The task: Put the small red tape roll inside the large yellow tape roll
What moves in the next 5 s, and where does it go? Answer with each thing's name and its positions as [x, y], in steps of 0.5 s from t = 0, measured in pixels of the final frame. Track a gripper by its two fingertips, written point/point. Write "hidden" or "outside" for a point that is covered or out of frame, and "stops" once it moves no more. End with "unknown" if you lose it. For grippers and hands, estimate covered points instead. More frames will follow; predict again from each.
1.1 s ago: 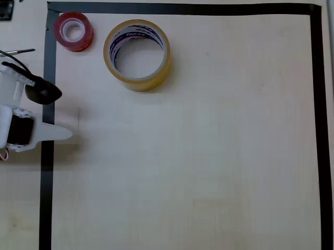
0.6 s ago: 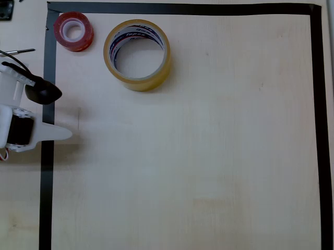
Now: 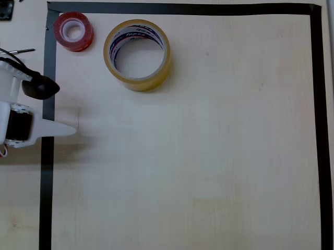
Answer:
small red tape roll: [74, 32] [74, 32] [74, 32] [74, 32] [74, 32] [75, 31] [82, 27] [90, 23] [103, 25] [141, 48] [142, 52]
gripper: [70, 129]/[72, 130] [51, 96]/[59, 90] [62, 49]/[69, 38] [73, 36]/[79, 24] [64, 49]/[71, 37] [60, 51]/[67, 39] [59, 53]/[62, 49] [62, 50]/[66, 45] [100, 37]/[104, 33] [134, 64]/[138, 60] [132, 68]/[137, 64]

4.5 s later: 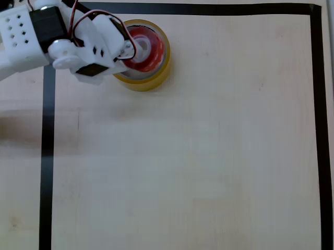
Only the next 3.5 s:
small red tape roll: [141, 48] [142, 52] stops
gripper: [134, 64]/[138, 60] [132, 68]/[137, 64] [130, 66]/[136, 61] [120, 60]/[131, 51] [107, 79]/[115, 72] [81, 130]/[86, 130] [75, 134]/[75, 134] unknown

